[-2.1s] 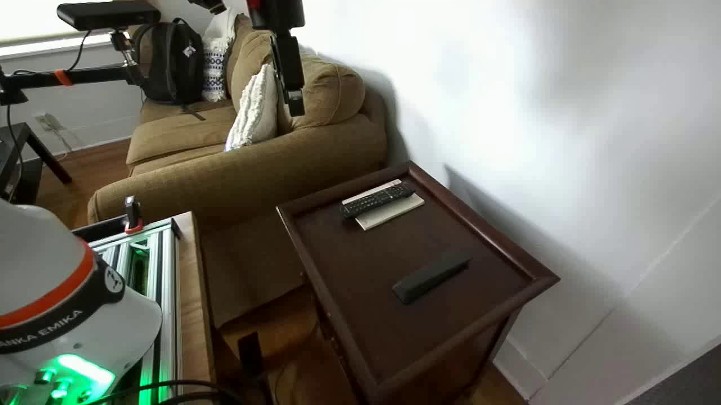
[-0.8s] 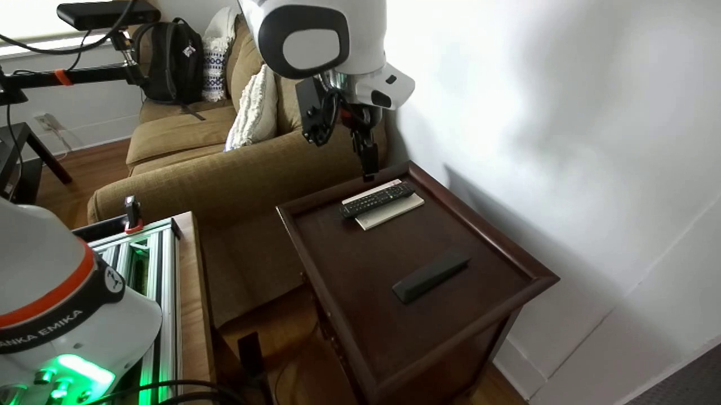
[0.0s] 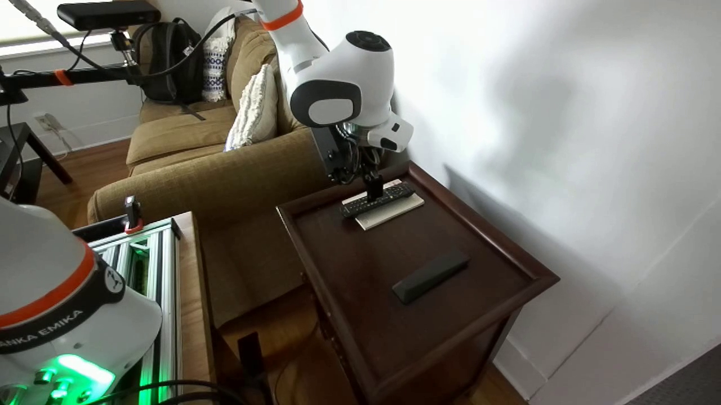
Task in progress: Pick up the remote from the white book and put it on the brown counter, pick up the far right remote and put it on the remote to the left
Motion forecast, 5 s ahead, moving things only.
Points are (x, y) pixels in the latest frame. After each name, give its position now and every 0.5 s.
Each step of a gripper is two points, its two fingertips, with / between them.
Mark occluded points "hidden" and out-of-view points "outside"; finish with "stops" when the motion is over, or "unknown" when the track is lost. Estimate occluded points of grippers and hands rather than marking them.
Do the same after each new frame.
black remote with buttons: (377, 200) (377, 200) (377, 200) (377, 200) (377, 200) (377, 200) (380, 203) (386, 211) (392, 219) (394, 227) (393, 234)
gripper: (372, 200)/(359, 174) (377, 198)/(364, 173) (387, 206)/(370, 183) (395, 208)/(377, 187) (393, 204)/(377, 184) (391, 206)/(378, 190) (389, 206)/(379, 194) (400, 203)/(390, 190) (409, 219)/(398, 205) (407, 235)/(396, 220) (405, 242)/(394, 227)

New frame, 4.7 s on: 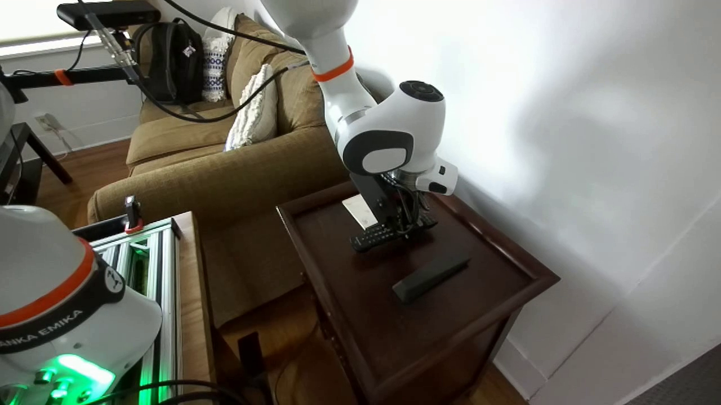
smooth black remote: (430, 277) (430, 277) (430, 277) (430, 277) (430, 277) (430, 277) (430, 277) (423, 262) (415, 245) (407, 228) (389, 225)
gripper: (406, 238)/(395, 223) (405, 243)/(394, 228) (419, 244)/(399, 218) (437, 255)/(417, 225) (432, 286)/(412, 251) (435, 286)/(414, 253) (440, 286)/(417, 255) (440, 282)/(426, 266) (442, 269)/(428, 253) (417, 235)/(404, 222) (395, 232)/(385, 218)

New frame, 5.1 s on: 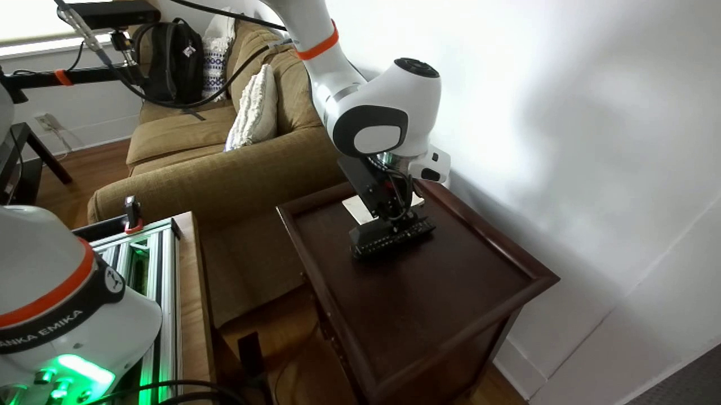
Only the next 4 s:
gripper: (394, 233)/(384, 219) (391, 239)/(381, 224) (391, 240)/(381, 226) (395, 241)/(385, 227) (396, 242)/(386, 228) (405, 242)/(385, 217) (420, 217)/(398, 194) (423, 190)/(400, 168) (420, 187)/(397, 164)

